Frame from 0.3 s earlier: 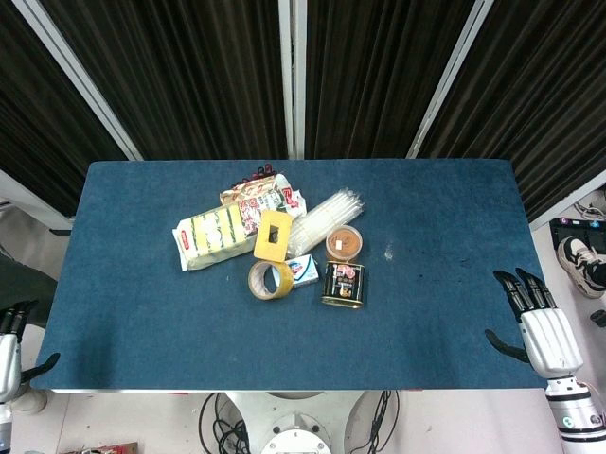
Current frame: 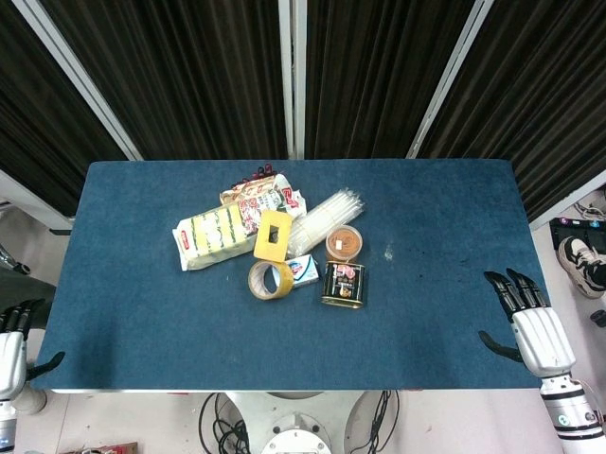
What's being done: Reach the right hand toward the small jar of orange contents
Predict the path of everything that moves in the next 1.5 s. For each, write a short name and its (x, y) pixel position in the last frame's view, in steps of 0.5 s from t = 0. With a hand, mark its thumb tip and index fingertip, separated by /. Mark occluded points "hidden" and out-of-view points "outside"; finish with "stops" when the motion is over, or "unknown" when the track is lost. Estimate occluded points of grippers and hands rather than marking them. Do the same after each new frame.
left robot hand: (63, 354)/(43, 300) (61, 360)/(32, 309) (56, 366)/(25, 317) (57, 368)/(25, 320)
right robot hand: (480, 332)/(485, 273) (414, 304)/(402, 248) (357, 271)/(337, 219) (341, 259)/(324, 218)

